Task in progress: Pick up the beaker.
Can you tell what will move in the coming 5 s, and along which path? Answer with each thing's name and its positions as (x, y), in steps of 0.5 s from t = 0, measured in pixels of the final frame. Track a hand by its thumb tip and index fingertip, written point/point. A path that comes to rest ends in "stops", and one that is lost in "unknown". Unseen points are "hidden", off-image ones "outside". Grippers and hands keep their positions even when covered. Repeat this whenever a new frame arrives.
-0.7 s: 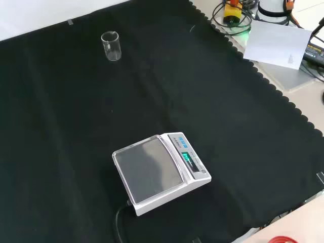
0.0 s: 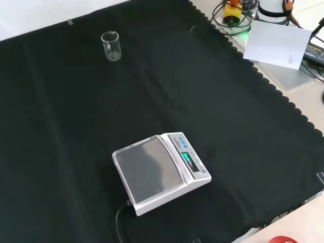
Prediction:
white robot hand: outside outside (115, 5)/(153, 22) (101, 14)/(140, 32) (95, 19)/(132, 38) (95, 28)/(130, 44) (95, 36)/(128, 51) (97, 41)/(126, 56) (102, 43)/(124, 59) (102, 44)/(120, 59) (101, 44)/(119, 59)

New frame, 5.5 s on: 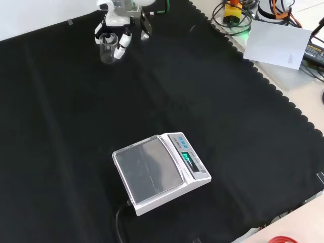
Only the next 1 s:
clear glass beaker: (108, 48) (108, 48) (108, 64)
white robot hand: (99, 42)/(117, 57) (96, 41)/(118, 57) (95, 58)/(120, 73)

